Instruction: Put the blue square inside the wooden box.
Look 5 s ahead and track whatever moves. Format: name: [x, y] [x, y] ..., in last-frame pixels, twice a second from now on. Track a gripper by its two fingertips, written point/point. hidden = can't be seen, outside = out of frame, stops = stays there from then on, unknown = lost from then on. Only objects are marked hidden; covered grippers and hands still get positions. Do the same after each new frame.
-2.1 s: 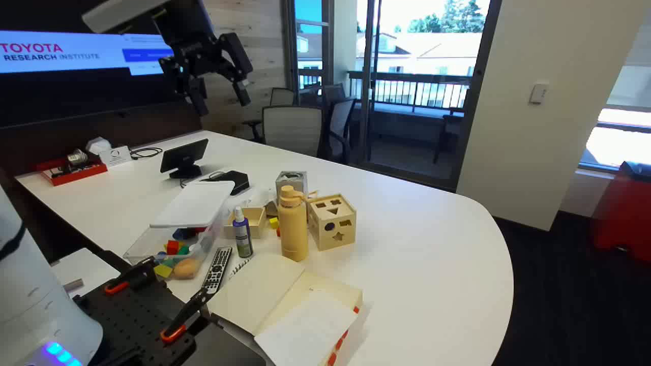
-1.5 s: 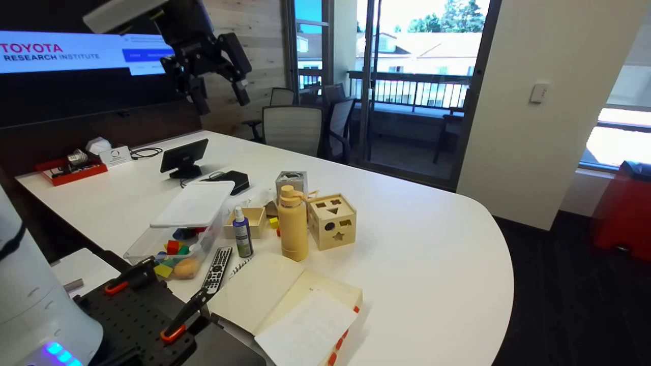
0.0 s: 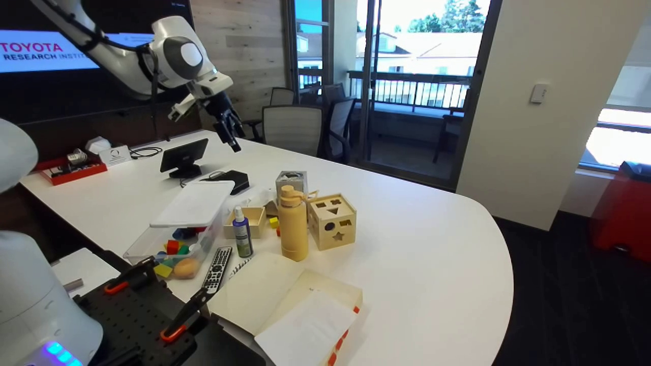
gripper: [238, 149]/[242, 136] [251, 170]/[259, 155] [262, 194]/[270, 179] [277, 200]/[286, 185] [279, 209]/[291, 195] [283, 219]/[295, 206] [284, 224]/[297, 210] [286, 227]/[299, 214] [289, 230]/[301, 218] [294, 230]/[299, 224] [292, 223]/[296, 217]

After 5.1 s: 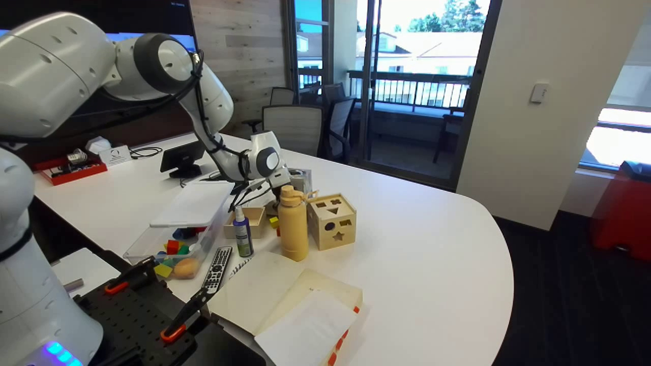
blue square block: hidden [289, 184] [300, 169] [320, 163] [331, 174] [336, 187] [331, 192] [333, 195] stops
gripper: [290, 219]/[295, 214] [286, 186]/[290, 181] [298, 167]/[301, 163] [320, 161]/[319, 158] [332, 172]/[329, 169] [337, 186]/[333, 183] [333, 190]/[329, 187] [334, 192]/[329, 188] [337, 196]/[332, 193] stops

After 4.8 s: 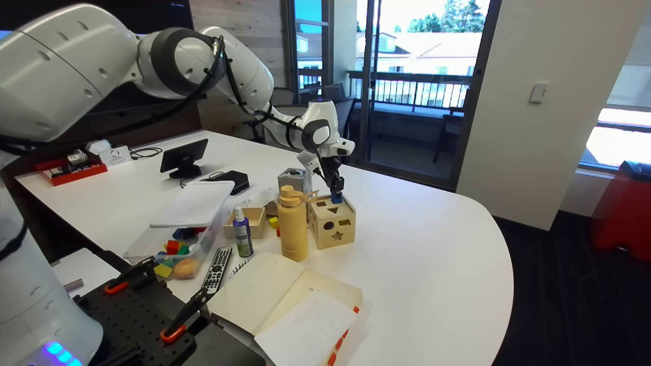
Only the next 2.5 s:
gripper: [338, 196]/[334, 192] [336, 198]/[332, 193] [335, 200]/[331, 193] [336, 188]/[329, 176] [324, 159]/[317, 147] [303, 140]/[295, 130]

